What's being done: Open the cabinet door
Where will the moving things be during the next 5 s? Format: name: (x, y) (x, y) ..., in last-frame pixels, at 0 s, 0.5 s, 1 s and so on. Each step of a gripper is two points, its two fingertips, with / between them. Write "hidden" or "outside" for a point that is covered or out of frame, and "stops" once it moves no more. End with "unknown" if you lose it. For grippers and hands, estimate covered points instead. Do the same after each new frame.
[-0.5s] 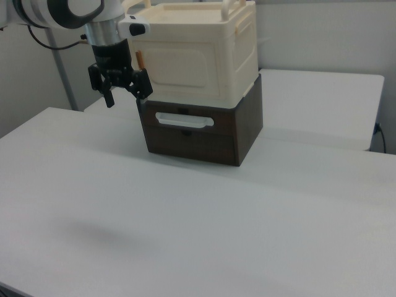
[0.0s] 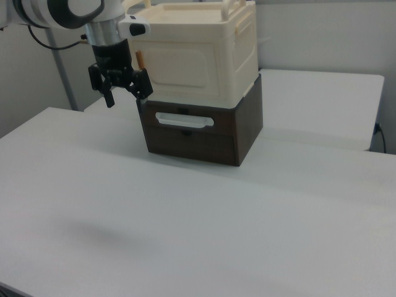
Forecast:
gripper: (143, 112)/(113, 107) (143, 112)/(113, 107) (139, 111)/(110, 106) (136, 100)/(106, 97) (136, 75)/(115, 73) (140, 62)/(124, 60) (143, 59)/(129, 58) (146, 59)/(133, 58) (142, 59)/(138, 59) (140, 62)/(136, 61) (135, 67)/(131, 67)

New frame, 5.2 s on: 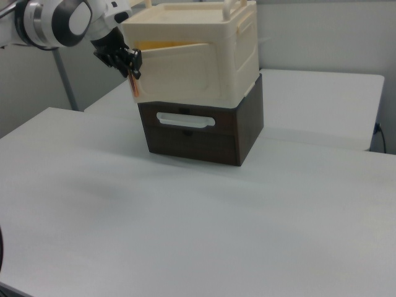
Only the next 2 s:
cream cabinet door with copper handle: (176, 73) (188, 79) (201, 85) (212, 89) (221, 90)
gripper: (139, 77)/(128, 75) (158, 94)/(132, 89) (204, 109)/(177, 101) (186, 94)/(156, 87) (138, 96)/(112, 90)

